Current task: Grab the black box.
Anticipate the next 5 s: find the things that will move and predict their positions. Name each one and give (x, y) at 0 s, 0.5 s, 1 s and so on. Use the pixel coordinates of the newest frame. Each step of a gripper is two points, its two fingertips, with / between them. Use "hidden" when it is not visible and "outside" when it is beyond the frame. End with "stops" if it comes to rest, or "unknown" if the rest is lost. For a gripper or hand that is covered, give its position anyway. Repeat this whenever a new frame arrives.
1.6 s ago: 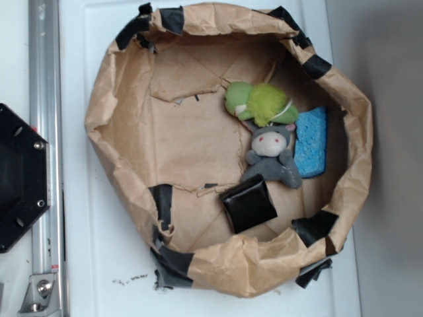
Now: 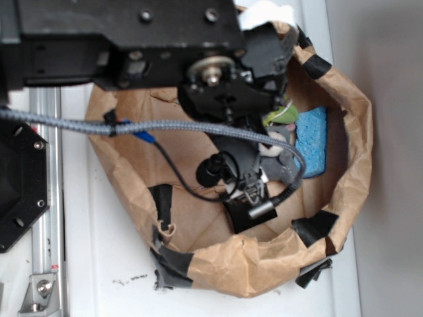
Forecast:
black box: (249, 203) (249, 203) (249, 203) (249, 203) (251, 203) (255, 203) (239, 211) (204, 225) (194, 219) stops
gray plush animal: (271, 157) hidden hidden hidden hidden (291, 155) hidden (292, 157) stops
blue sponge: (310, 143) (310, 143) (310, 143) (310, 143) (314, 141) (322, 137) (323, 136) (321, 133) stops
black robot gripper: (252, 197)/(233, 135) (256, 208)/(237, 146) (259, 219)/(242, 156) (262, 230)/(246, 166) (271, 230)/(257, 168) (286, 224)/(271, 162) (270, 232)/(257, 169) (240, 240)/(227, 180) (249, 223)/(219, 164) (232, 235)/(218, 174) (207, 251)/(212, 190)

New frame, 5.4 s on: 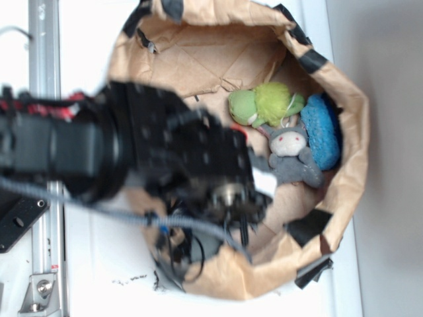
black box: hidden (193, 218) (188, 215) hidden hidden hidden hidden hidden (200, 225) stops
black robot gripper: (196, 248)/(210, 186) (190, 233)/(204, 171) (188, 236)/(209, 177) (181, 248)/(213, 191) (181, 251)/(217, 196) (183, 258)/(216, 201) (195, 265)/(218, 207) (207, 258)/(231, 201) (202, 243)/(228, 182) (206, 248)/(225, 186) (205, 247)/(224, 188)

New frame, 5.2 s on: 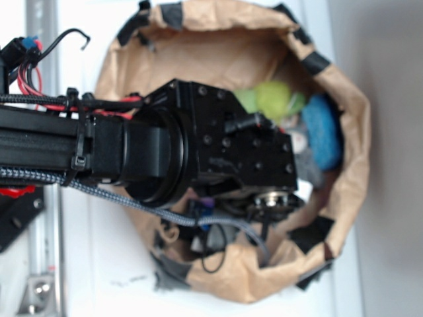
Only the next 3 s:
black robot gripper: (205, 247)/(223, 188) (199, 253)/(216, 199) (201, 251)/(215, 209) (199, 244)/(212, 207) (196, 234)/(208, 197) (222, 190)/(211, 151) (237, 188)/(223, 147)

